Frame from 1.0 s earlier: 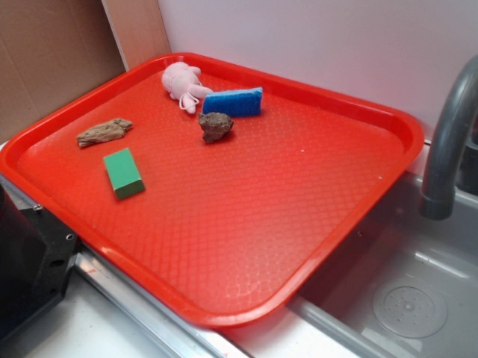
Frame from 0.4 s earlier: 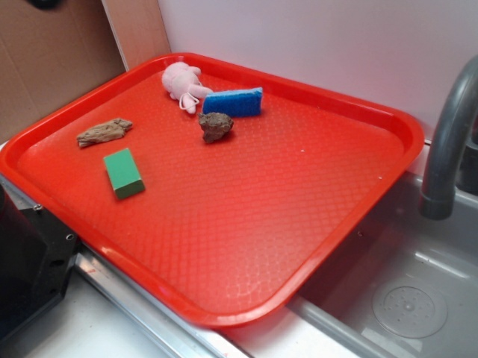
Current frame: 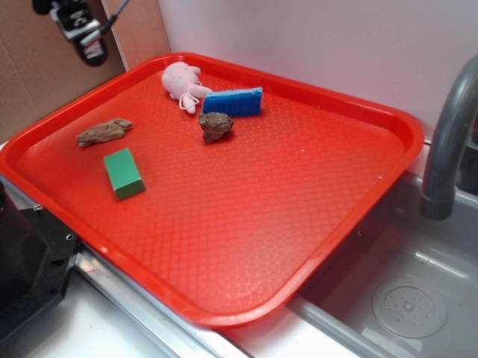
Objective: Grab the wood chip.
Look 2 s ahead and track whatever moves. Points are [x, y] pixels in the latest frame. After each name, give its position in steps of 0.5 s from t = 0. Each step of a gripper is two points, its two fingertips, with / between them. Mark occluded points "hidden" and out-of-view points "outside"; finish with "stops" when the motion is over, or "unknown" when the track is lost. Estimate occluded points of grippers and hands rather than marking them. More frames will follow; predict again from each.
brown wood chip: [105, 132] [105, 132] [105, 132] [106, 132] [100, 82]
robot's right gripper: [87, 41]/[102, 57] [66, 81]/[80, 102] [93, 120]/[102, 145] [108, 131]/[114, 147] [102, 82]/[113, 97]

